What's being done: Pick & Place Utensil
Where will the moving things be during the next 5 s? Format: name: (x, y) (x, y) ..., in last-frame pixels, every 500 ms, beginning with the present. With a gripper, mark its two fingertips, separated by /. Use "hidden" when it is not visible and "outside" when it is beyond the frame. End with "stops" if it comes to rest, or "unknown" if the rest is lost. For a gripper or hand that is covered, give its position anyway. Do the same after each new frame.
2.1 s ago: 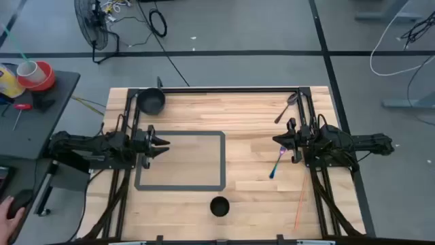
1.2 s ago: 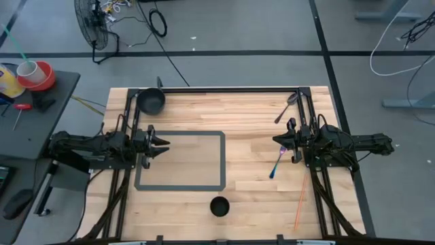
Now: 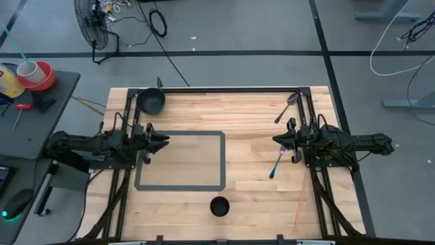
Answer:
black bowl: (151, 101) (151, 101) (151, 101) (151, 101) (151, 101) (151, 101) (156, 107) (166, 129) (177, 151) (178, 155) (177, 156)
robot's left gripper: (170, 137)/(170, 141) (163, 113)/(167, 116) (156, 102)/(166, 107) (155, 105)/(164, 109) (156, 107)/(163, 111) (159, 109)/(161, 110) (165, 119)/(166, 119) (172, 144)/(172, 144) (178, 170)/(177, 170) stops

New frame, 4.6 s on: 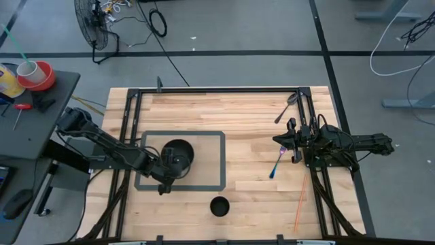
robot's left gripper: (179, 171)/(178, 172) (179, 171)/(179, 172) (179, 171)/(179, 174) (184, 165)/(183, 173) (193, 156)/(192, 165) (196, 145)/(196, 153) (190, 167)/(188, 176) (191, 159)/(190, 168) (189, 171)/(187, 180) (196, 180)/(194, 189) (198, 192)/(196, 201)
robot's right gripper: (273, 139)/(273, 138) (273, 139)/(273, 138) (273, 139)/(273, 138) (273, 139)/(273, 138) (273, 139)/(273, 138) (276, 130)/(276, 129) (293, 123)/(293, 122) (262, 151)/(261, 149) (234, 187)/(233, 184) (246, 208)/(240, 193) (237, 216)/(229, 195)

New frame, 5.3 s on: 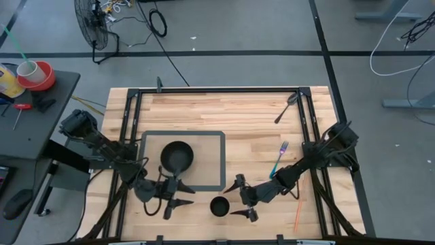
black cup: (220, 206) (219, 208) (214, 199) (213, 179) (211, 158) (209, 137) (210, 138) stops
robot's left gripper: (195, 194)/(194, 202) (195, 193)/(194, 202) (194, 193)/(192, 202) (188, 181)/(187, 190) stops
robot's right gripper: (230, 215)/(224, 194) (221, 220)/(214, 200) (213, 208)/(210, 191) (205, 142)/(212, 129) (206, 136)/(214, 125) (204, 139)/(211, 128) (204, 141)/(212, 127) (208, 148)/(216, 134) (215, 155)/(221, 139) (249, 165)/(251, 149) (236, 171)/(237, 155)

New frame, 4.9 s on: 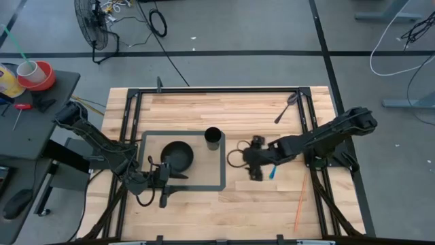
iridescent fork: (279, 160) (279, 160) (279, 160) (279, 160) (279, 160) (279, 160) (279, 160) (279, 160) (279, 160) hidden (245, 164)
robot's left gripper: (188, 178)/(188, 187) (189, 178)/(188, 187) (189, 178)/(188, 187) (189, 178)/(188, 187) (189, 178)/(188, 187) (189, 178)/(188, 187) (189, 176)/(190, 184) (189, 175)/(190, 183) (189, 175)/(190, 183) (190, 172)/(190, 181) (186, 154)/(190, 161)
robot's right gripper: (244, 169)/(246, 153) (222, 167)/(224, 152) (215, 160)/(218, 145) (215, 163)/(217, 148) (215, 163)/(217, 149) (259, 179)/(255, 164) (283, 169)/(276, 158) (280, 165)/(276, 160) (281, 160)/(279, 158) (279, 158)/(278, 158) (260, 168)/(260, 167)

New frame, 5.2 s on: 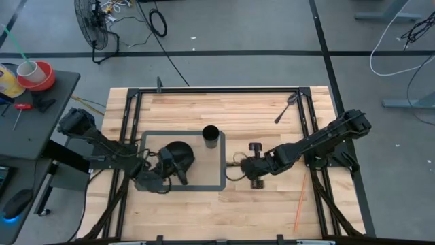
iridescent fork: (245, 164) (237, 161) (232, 157) (231, 156) (230, 154) (212, 151) (193, 148) (175, 144) stops
robot's left gripper: (191, 152)/(195, 157) (210, 147)/(215, 153) (222, 138)/(230, 146) (226, 136)/(231, 141) (228, 138)/(228, 139) (217, 139)/(217, 139) (185, 131)/(185, 132) (174, 126)/(175, 126) stops
robot's right gripper: (245, 167)/(245, 166) (231, 163)/(231, 162) (231, 159)/(231, 159) (231, 157)/(231, 157) (231, 157)/(231, 157) (228, 169)/(230, 160) (227, 171)/(230, 161) (227, 171)/(230, 161) (225, 169)/(229, 159) stops

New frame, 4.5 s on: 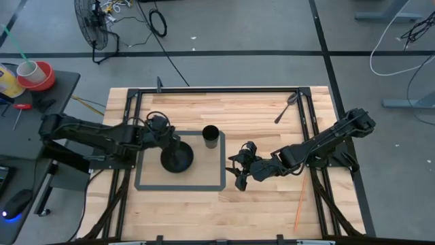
dark metal spoon: (287, 108) (287, 108) (287, 108) (287, 108) (287, 108) (287, 108) (287, 108) (280, 119) (269, 137) (256, 152) (253, 157)
robot's left gripper: (174, 127)/(175, 128) (175, 127)/(176, 128) (175, 127)/(178, 129) (170, 127)/(175, 131) (169, 135)/(174, 139) (170, 138)/(175, 143) (170, 139)/(175, 144) (170, 139)/(175, 144) (171, 135)/(176, 139) (181, 133)/(185, 138) (181, 134)/(186, 138)
robot's right gripper: (225, 168)/(228, 159) (224, 167)/(228, 158) (224, 166)/(227, 157) (231, 147)/(236, 139) (257, 115)/(265, 111) (276, 108)/(284, 109) (279, 111)/(283, 113) (280, 118)/(281, 118) (272, 143)/(273, 142) (260, 160)/(260, 160) (252, 163)/(254, 161)

